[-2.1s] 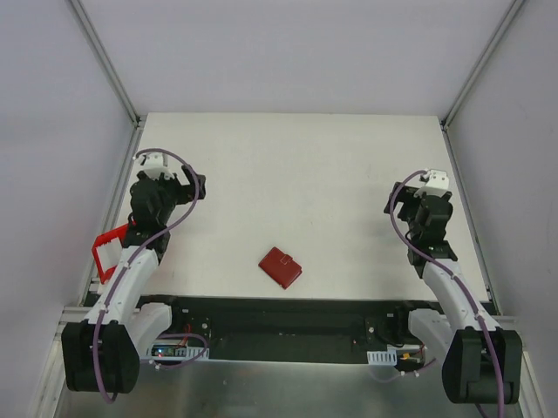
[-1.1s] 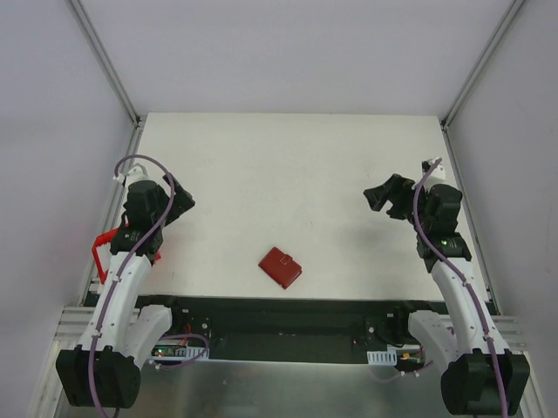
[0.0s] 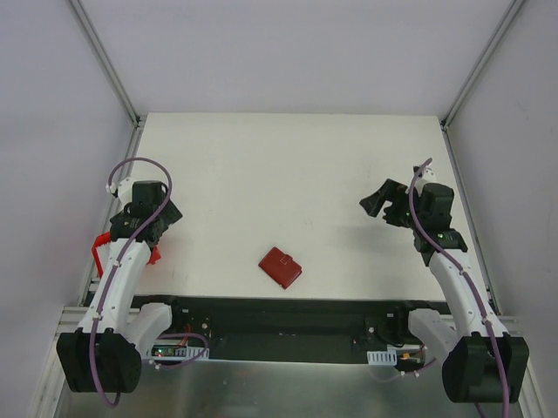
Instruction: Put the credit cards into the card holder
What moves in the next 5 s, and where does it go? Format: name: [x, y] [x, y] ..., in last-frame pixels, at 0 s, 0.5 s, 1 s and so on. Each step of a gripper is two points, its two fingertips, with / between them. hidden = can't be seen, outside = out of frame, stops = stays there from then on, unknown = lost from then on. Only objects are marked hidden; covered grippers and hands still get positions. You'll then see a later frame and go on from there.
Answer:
red plastic bin with cards: [126, 251] [126, 251] [126, 251] [126, 251] [129, 250] [137, 247] [149, 243] [175, 233] [209, 220] [227, 213] [234, 210]
robot's left gripper: [141, 234]/[169, 215] [139, 238]/[166, 218] [141, 241]/[168, 222] [139, 247]/[165, 228] [151, 246]/[177, 228] [163, 236]/[188, 218] [174, 228]/[198, 211] [200, 221]/[225, 207] [236, 208]/[261, 196] [261, 199]/[288, 190] [205, 186]/[231, 173]
robot's right gripper: [362, 201]/[384, 208] [362, 204]/[385, 211] [362, 205]/[385, 212] [362, 208]/[385, 215] [362, 210]/[385, 217] [361, 210]/[385, 217] [361, 211]/[384, 218] [359, 212]/[382, 220] [357, 214]/[380, 221] [355, 215]/[377, 222] [311, 201]/[334, 201]

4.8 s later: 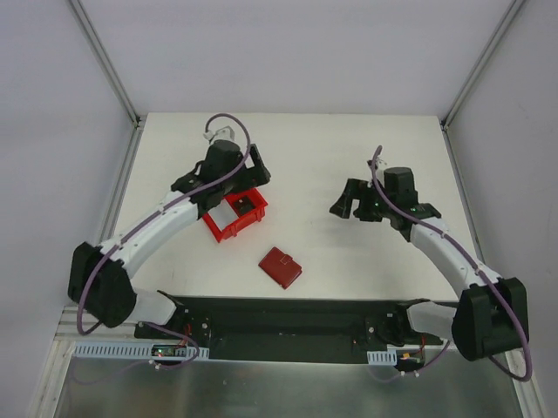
red plastic bin with cards: [234, 210] [234, 210] [234, 210] [237, 209] [254, 206] [279, 203] [286, 202] stops
dark red leather card holder: [280, 267] [280, 267] [280, 267] [280, 267] [280, 267] [280, 267] [280, 267] [280, 267] [280, 267] [283, 269] [293, 268]
robot's left gripper: [240, 182]/[268, 173] [169, 215]/[193, 196] [173, 222]/[197, 203] [175, 223]/[199, 206] [178, 223]/[203, 207] [188, 232]/[211, 216] [214, 240]/[238, 231] [227, 252]/[250, 247] [252, 254]/[270, 254] [269, 261]/[277, 262] [266, 257]/[279, 258]
robot's right gripper: [331, 210]/[353, 212] [270, 190]/[293, 184] [252, 197]/[272, 189] [260, 197]/[270, 192] [277, 201]/[283, 198] [307, 198]/[313, 195] [309, 196]/[320, 192] [315, 189]/[335, 184] [305, 275]/[320, 276] [291, 268]/[303, 272] [295, 267]/[296, 267]

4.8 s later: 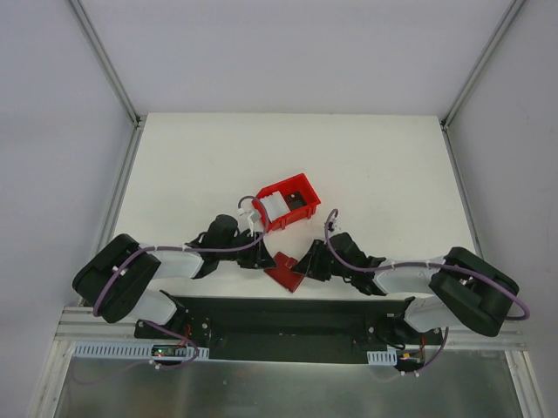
dark red leather card holder: [285, 272] [309, 261] [305, 260] [305, 265] [304, 268] [303, 269] [298, 269] [288, 270] [285, 270] [284, 270] [280, 272]
robot's left gripper: [271, 263]/[277, 264] [239, 246]/[263, 244] [228, 251]/[253, 246] [221, 251]/[247, 244] [235, 251]/[259, 250] [256, 252]/[276, 255] [271, 250]/[288, 251] [273, 260]/[286, 260] [254, 265]/[274, 264] [260, 252]/[279, 255] [269, 262]/[282, 263]
robot's right gripper: [292, 269]/[296, 271] [315, 247]/[316, 247] [310, 259]/[311, 259] [298, 281]/[306, 273] [309, 276]/[324, 271] [315, 277]/[329, 282] [310, 267]/[324, 272] [296, 262]/[307, 263] [292, 249]/[304, 250] [295, 279]/[308, 283] [289, 274]/[301, 279]

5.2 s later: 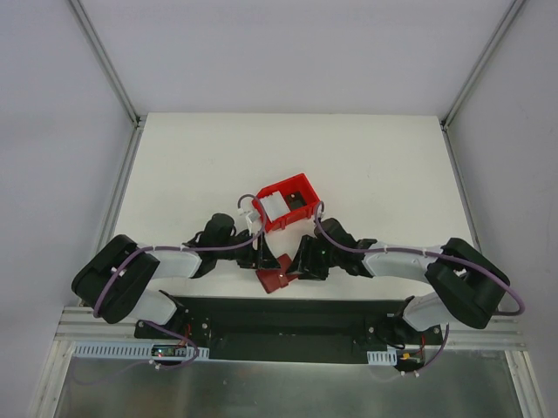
dark red leather card holder: [276, 273] [276, 276] [277, 274] [278, 272] [277, 273] [274, 273] [271, 269] [263, 262] [259, 260] stops
robot's left gripper: [269, 265]/[280, 265] [269, 271]/[272, 271] [273, 265]/[273, 265] [274, 263]/[275, 264] [274, 264]/[275, 264] [270, 264]/[271, 264] [265, 260]/[265, 260] [254, 256]/[255, 256] [252, 255]/[252, 255] [250, 257]/[251, 256] [244, 261]/[253, 258]
robot's right gripper: [287, 272]/[298, 276] [286, 271]/[297, 275] [285, 258]/[294, 258] [278, 271]/[285, 269] [277, 275]/[282, 274] [276, 279]/[276, 279] [280, 291]/[286, 288] [278, 269]/[293, 269] [272, 270]/[284, 272] [277, 271]/[282, 272] [278, 267]/[278, 267]

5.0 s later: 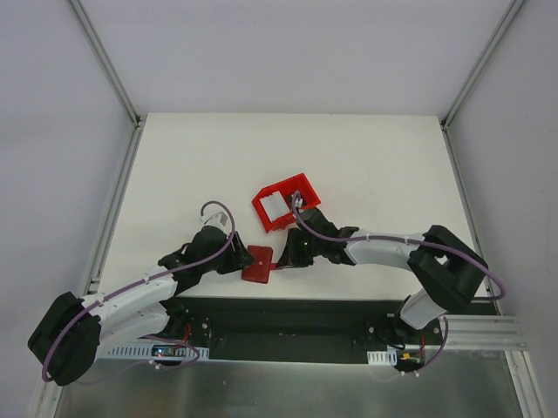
robot's left gripper: [242, 262]/[254, 259] [248, 251]/[264, 250] [254, 253]/[269, 254] [258, 253]/[267, 255] [259, 251]/[263, 252] [258, 250]/[258, 250] [255, 250]/[258, 251] stops

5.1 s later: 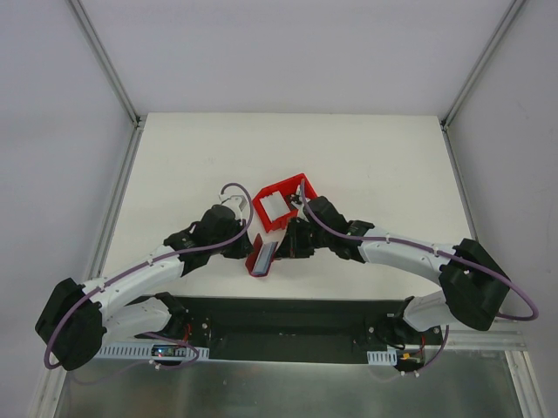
dark red leather card holder: [262, 257] [260, 258] [263, 263] [269, 266] [269, 266] [269, 266] [269, 266] [269, 266] [270, 264] stops
robot's left gripper: [253, 248]/[254, 248] [250, 253]/[251, 253] [245, 257]/[245, 257] [246, 260]/[247, 259] [247, 258]/[248, 258] [247, 258]/[248, 258] [245, 266]/[245, 265] [244, 266]/[244, 265] [245, 262]/[245, 262] stops
robot's right gripper: [275, 256]/[275, 256] [267, 247]/[267, 247] [297, 265]/[297, 265] [305, 267]/[310, 267] [290, 245]/[296, 244] [271, 259]/[273, 259] [287, 264]/[288, 264] [285, 261]/[289, 260] [275, 250]/[283, 249] [273, 223]/[288, 222] [275, 195]/[293, 194]

